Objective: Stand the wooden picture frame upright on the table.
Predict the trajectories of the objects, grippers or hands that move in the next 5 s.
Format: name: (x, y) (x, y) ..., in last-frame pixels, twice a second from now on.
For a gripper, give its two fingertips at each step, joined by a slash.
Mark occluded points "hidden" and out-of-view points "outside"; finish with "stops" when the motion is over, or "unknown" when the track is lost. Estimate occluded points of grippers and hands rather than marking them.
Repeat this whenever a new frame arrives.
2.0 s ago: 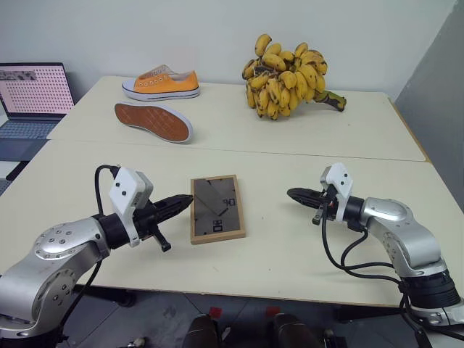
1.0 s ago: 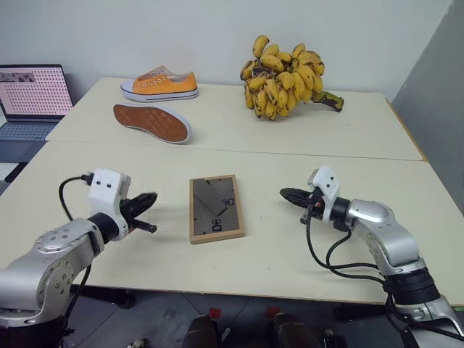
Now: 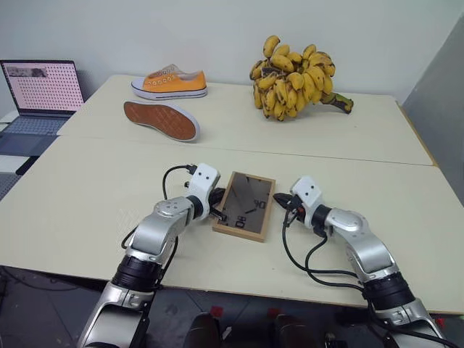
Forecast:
wooden picture frame: (245, 207) (245, 207) (245, 207) (245, 207) (238, 208) (237, 210) (239, 206) (241, 202) (242, 182) (241, 142) (251, 129)
left gripper: (227, 192)/(225, 189) (193, 210)/(191, 208) (214, 204)/(212, 205) (218, 218)/(215, 220) (228, 215)/(223, 217) (231, 212)/(227, 215) (233, 207)/(229, 210) (235, 202)/(231, 204) (235, 184)/(231, 187) (233, 148)/(229, 151) (242, 137)/(238, 140)
right gripper: (273, 196)/(276, 194) (292, 200)/(294, 198) (290, 207)/(292, 204) (286, 204)/(289, 202) (263, 201)/(265, 199) (265, 200)/(267, 199) (267, 198)/(270, 196) (262, 198)/(265, 195) (268, 170)/(272, 167) (268, 118)/(278, 112) (249, 115)/(265, 107)

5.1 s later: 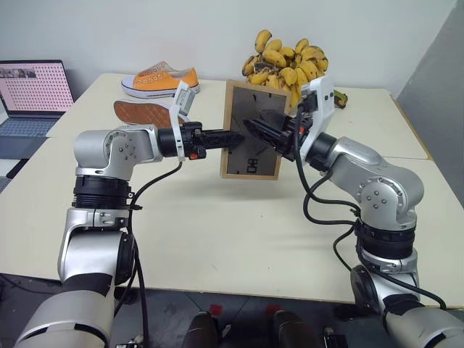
wooden picture frame: (255, 130) (257, 128) (256, 125) (244, 122) (245, 129) (257, 155) (258, 153) (267, 156) (264, 158) (261, 159) (249, 154)
left gripper: (245, 138)/(241, 141) (247, 135)/(243, 138) (246, 132)/(241, 136) (236, 128)/(232, 131) (236, 134)/(232, 137) (246, 157)/(242, 160) (248, 156)/(244, 159) (256, 158)/(251, 161) (255, 156)/(248, 161) (248, 150)/(237, 154) (184, 133)/(173, 118)
right gripper: (243, 121)/(260, 112) (244, 120)/(261, 111) (241, 123)/(261, 115) (260, 130)/(276, 120) (290, 148)/(304, 128) (296, 154)/(308, 123) (290, 141)/(297, 114) (289, 149)/(288, 126) (289, 144)/(289, 130) (287, 143)/(286, 133) (276, 152)/(276, 137)

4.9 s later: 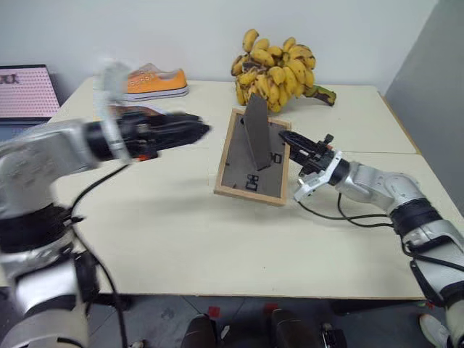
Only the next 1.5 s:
wooden picture frame: (253, 157) (249, 159) (248, 165) (248, 170)
left gripper: (211, 128)/(201, 120) (182, 147)/(167, 132) (179, 165)/(161, 150) (178, 175)/(156, 160)
right gripper: (279, 144)/(279, 133) (267, 170)/(270, 155) (255, 192)/(263, 178) (249, 210)/(260, 195)

